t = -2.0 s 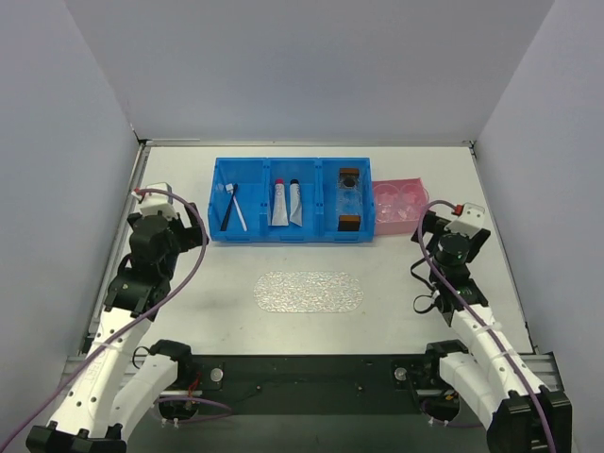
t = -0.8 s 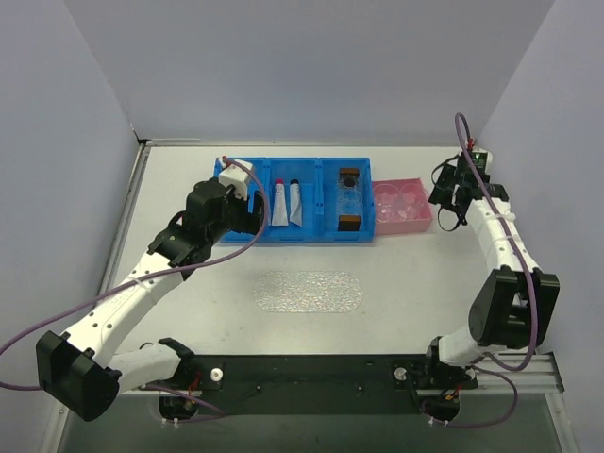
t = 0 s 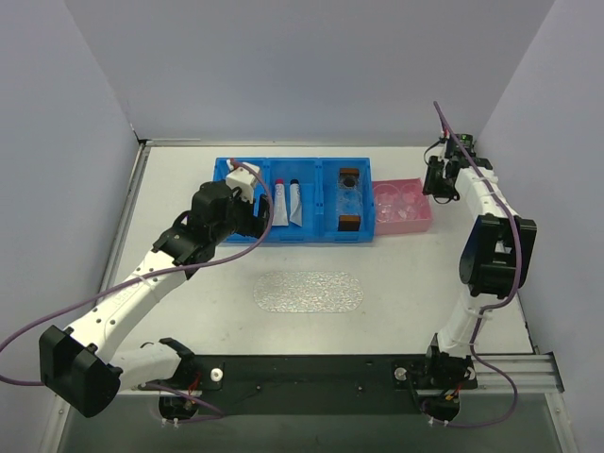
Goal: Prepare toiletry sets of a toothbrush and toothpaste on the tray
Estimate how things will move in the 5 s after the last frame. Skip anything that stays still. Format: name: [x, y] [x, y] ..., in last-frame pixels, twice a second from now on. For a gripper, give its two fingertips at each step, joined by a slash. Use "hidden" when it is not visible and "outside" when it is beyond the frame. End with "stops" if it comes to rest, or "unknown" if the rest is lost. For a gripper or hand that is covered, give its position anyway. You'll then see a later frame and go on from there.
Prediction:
clear plastic cup: [385, 202] [385, 201] [385, 199] [386, 198] [387, 196] [390, 195] stops
robot's right gripper: [427, 193]/[433, 194] [427, 196]/[431, 196] [427, 198]/[427, 199] [426, 196]/[430, 197] [429, 196]/[429, 196] [433, 194]/[433, 194] [440, 187]/[440, 187] [434, 194]/[434, 194] [432, 197]/[433, 197] stops

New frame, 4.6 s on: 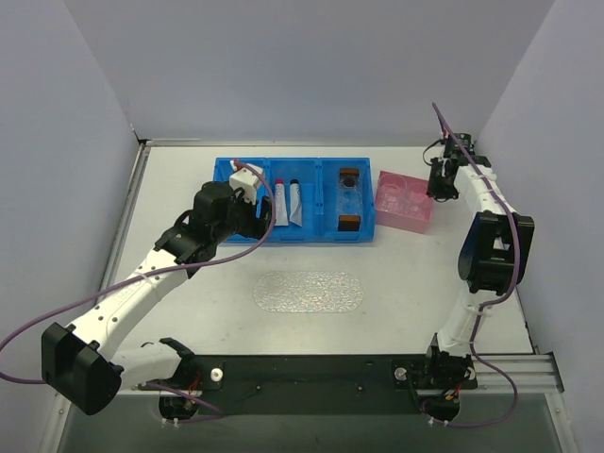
clear plastic cup: [416, 199] [417, 200] [417, 200] [417, 200] [416, 199] [418, 195] [422, 188] [410, 183] [382, 188] [319, 238] [264, 280]
robot's left gripper: [252, 210]/[276, 220] [252, 210]/[276, 220] [252, 210]/[276, 220] [252, 210]/[276, 220] [252, 210]/[276, 220] [252, 210]/[276, 220] [252, 210]/[276, 220] [253, 210]/[277, 220] [242, 204]/[267, 214] [196, 195]/[225, 195] [191, 194]/[220, 193]
robot's right gripper: [431, 195]/[434, 196] [432, 199]/[432, 199] [432, 199]/[433, 199] [432, 199]/[433, 199] [432, 199]/[432, 199] [432, 197]/[432, 197] [438, 186]/[438, 186] [433, 179]/[433, 179] [398, 183]/[398, 183] [325, 232]/[325, 232] [273, 266]/[273, 266]

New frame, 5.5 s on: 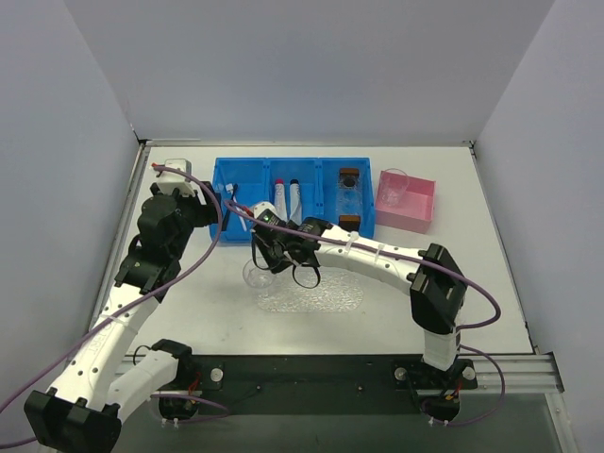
robot's left gripper: [190, 195]/[220, 194] [191, 195]/[221, 194] [191, 195]/[221, 194] [193, 195]/[222, 195] [193, 195]/[222, 194] [193, 195]/[222, 195] [193, 195]/[223, 195] [193, 195]/[223, 195] [191, 197]/[221, 195] [191, 198]/[221, 196] [204, 199]/[233, 200]
robot's right gripper: [272, 265]/[272, 265] [276, 271]/[276, 271] [275, 272]/[275, 272] [274, 275]/[274, 275] [272, 275]/[272, 275] [271, 274]/[271, 274] [269, 273]/[272, 272] [268, 273]/[275, 269] [264, 266]/[277, 259] [323, 224]/[338, 220] [341, 201]/[352, 198]

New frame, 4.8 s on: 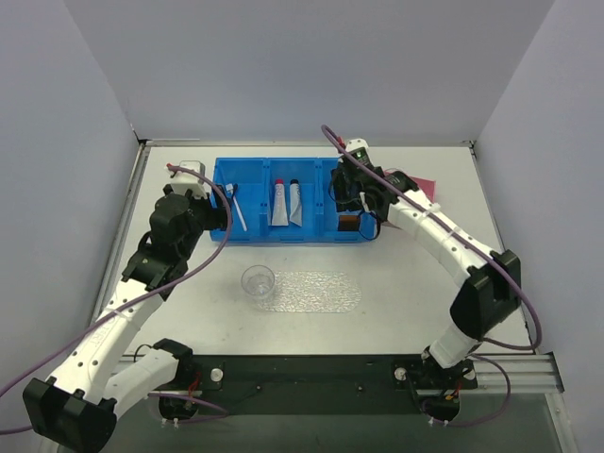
clear holder with brown wooden ends: [349, 199] [349, 199] [349, 199] [351, 199] [351, 199] [352, 198] [343, 202] [343, 210] [348, 219] [350, 231] [347, 242]
robot's left gripper: [201, 199]/[231, 199] [204, 199]/[234, 201] [205, 200]/[235, 201] [205, 200]/[235, 201] [206, 200]/[235, 201] [206, 200]/[235, 201] [207, 200]/[236, 202] [210, 200]/[239, 203] [239, 207]/[265, 216] [276, 211]/[297, 222] [305, 219]/[324, 231]
robot's right gripper: [343, 202]/[355, 199] [337, 208]/[348, 205] [336, 211]/[345, 209] [338, 212]/[344, 210] [338, 211]/[342, 210] [340, 204]/[344, 202] [349, 198]/[349, 198] [350, 198]/[350, 198] [362, 197]/[362, 197] [356, 220]/[356, 220] [357, 226]/[357, 226]

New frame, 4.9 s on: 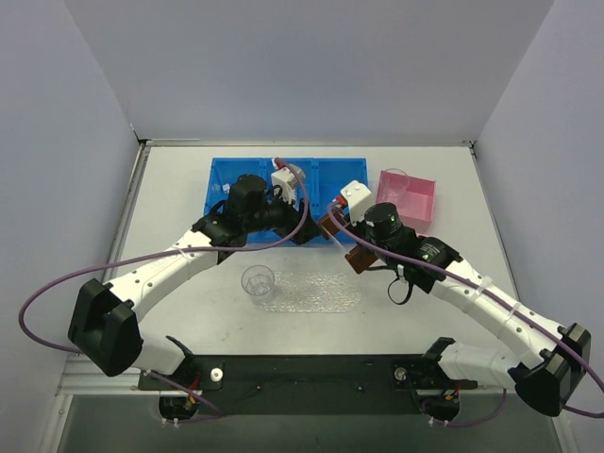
clear holder with brown wooden ends: [347, 241] [344, 246] [337, 256] [337, 259] [335, 257] [332, 254] [326, 251] [322, 249] [322, 251] [321, 254] [327, 251]
robot's left gripper: [304, 219]/[323, 231] [307, 219]/[326, 230] [308, 222]/[326, 233] [315, 229]/[325, 236] [313, 235]/[319, 239] [299, 215]/[306, 221] [297, 222]/[304, 229] [289, 219]/[297, 225] [290, 222]/[298, 228] [289, 226]/[296, 233] [292, 227]/[299, 234]
robot's right gripper: [356, 227]/[356, 227] [353, 233]/[353, 233] [346, 243]/[346, 243] [345, 244]/[345, 244] [345, 250]/[353, 242] [359, 232]/[384, 228] [356, 246]/[376, 251] [352, 260]/[370, 267] [343, 263]/[360, 270] [341, 269]/[351, 274] [344, 267]/[353, 272]

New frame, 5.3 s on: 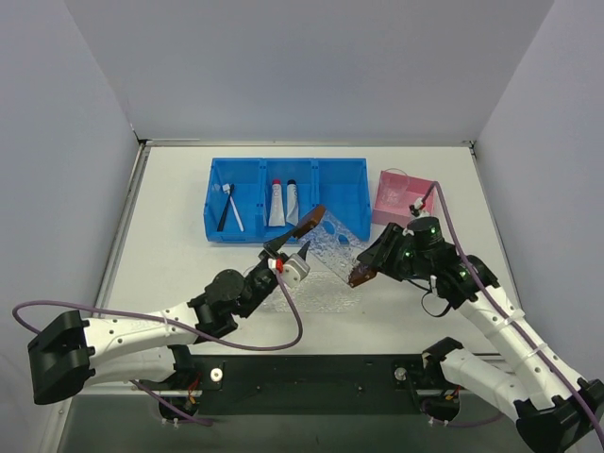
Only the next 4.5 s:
clear holder with brown wooden ends: [336, 246] [349, 250] [348, 266] [335, 279] [323, 282] [319, 285] [316, 286] stops
robot's left gripper: [295, 227]/[310, 241] [297, 224]/[321, 251] [272, 195]/[297, 214] [253, 194]/[280, 206] stops
robot's right gripper: [360, 259]/[368, 263] [373, 258]/[383, 261] [382, 264]/[393, 263] [360, 269]/[370, 266] [345, 273]/[355, 269] [340, 278]/[351, 274] [340, 279]/[350, 276] [340, 281]/[350, 278] stops

